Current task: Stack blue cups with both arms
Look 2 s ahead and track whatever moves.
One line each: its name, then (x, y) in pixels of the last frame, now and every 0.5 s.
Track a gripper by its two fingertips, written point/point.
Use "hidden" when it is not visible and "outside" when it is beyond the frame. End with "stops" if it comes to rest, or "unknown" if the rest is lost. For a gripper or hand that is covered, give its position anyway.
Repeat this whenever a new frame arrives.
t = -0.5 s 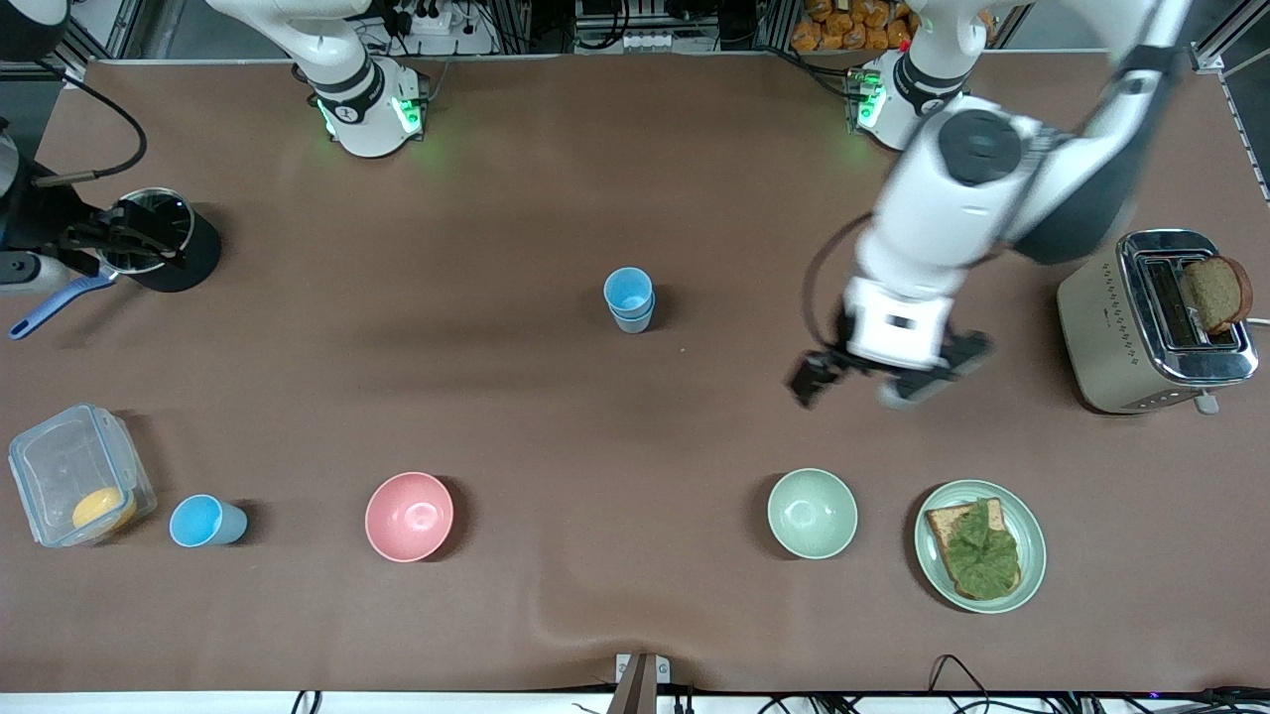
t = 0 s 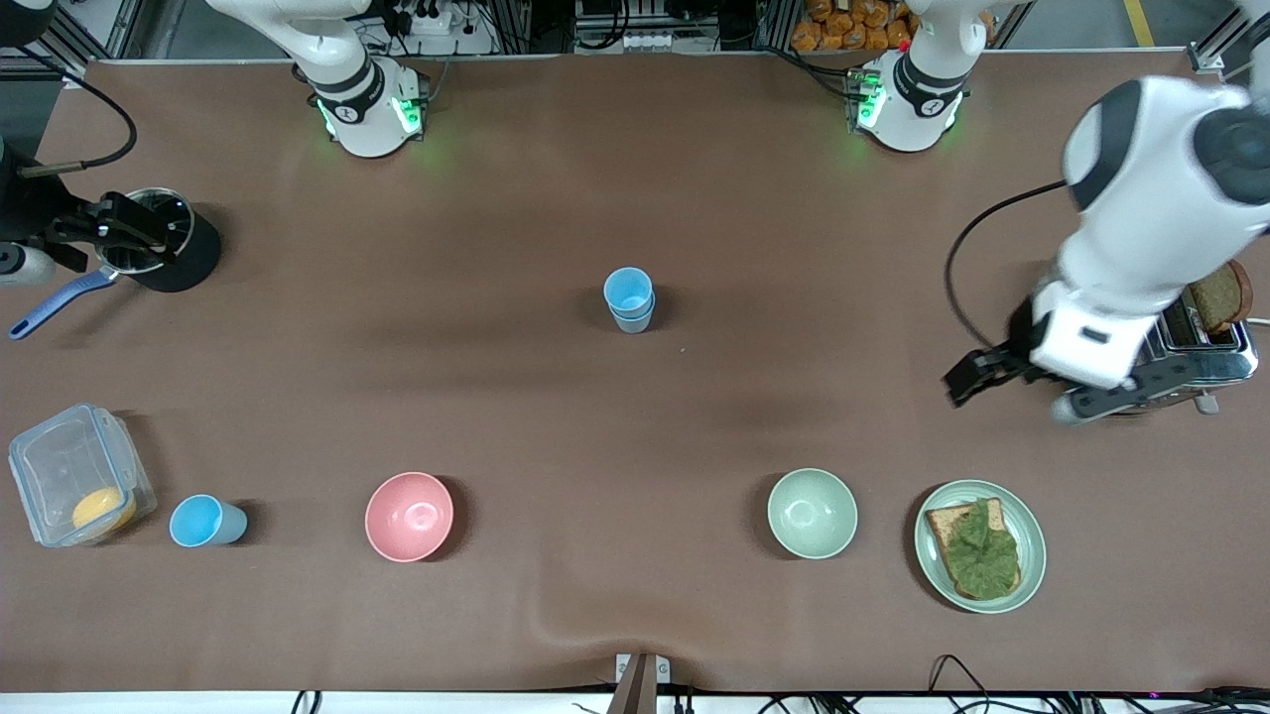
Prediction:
robot's left gripper: (954, 401)/(1018, 379) (1051, 337)/(1134, 327) (1067, 291)/(1152, 281) (1074, 289)/(1157, 278) (1061, 279)/(1142, 269)
robot's right gripper: (88, 264)/(169, 257) (84, 236)/(167, 228) (55, 205)/(142, 198) (25, 126)/(116, 120) (19, 134)/(111, 128)

